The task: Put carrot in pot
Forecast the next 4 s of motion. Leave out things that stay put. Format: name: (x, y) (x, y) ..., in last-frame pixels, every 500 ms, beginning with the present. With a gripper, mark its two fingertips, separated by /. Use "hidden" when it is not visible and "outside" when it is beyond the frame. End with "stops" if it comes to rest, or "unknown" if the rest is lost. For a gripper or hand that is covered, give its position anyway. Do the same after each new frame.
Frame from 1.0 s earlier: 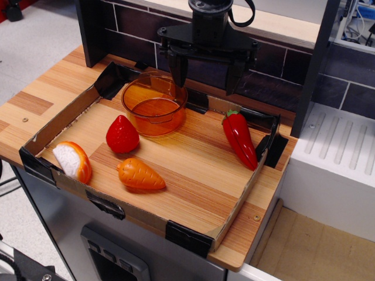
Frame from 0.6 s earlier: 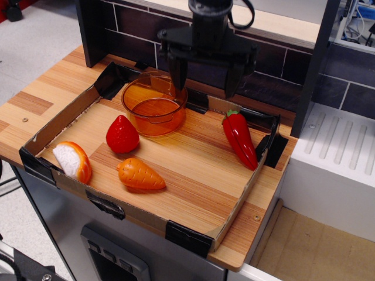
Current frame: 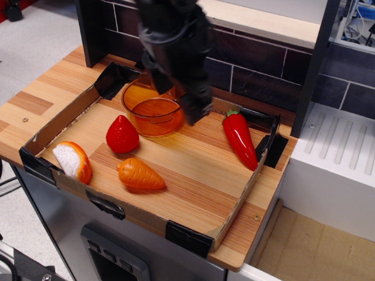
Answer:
orange toy carrot: (141, 175) (141, 175) (141, 175) (145, 169) (168, 138) (191, 108) (169, 68) (165, 94) (164, 98)
black robot gripper: (162, 94)/(193, 124) (162, 120)/(160, 160) (168, 142)/(146, 183) (165, 150)/(140, 188) (182, 124)/(164, 156) (199, 99)/(188, 123) (176, 64)/(171, 84) (170, 79)/(161, 100) (171, 67)/(163, 91)

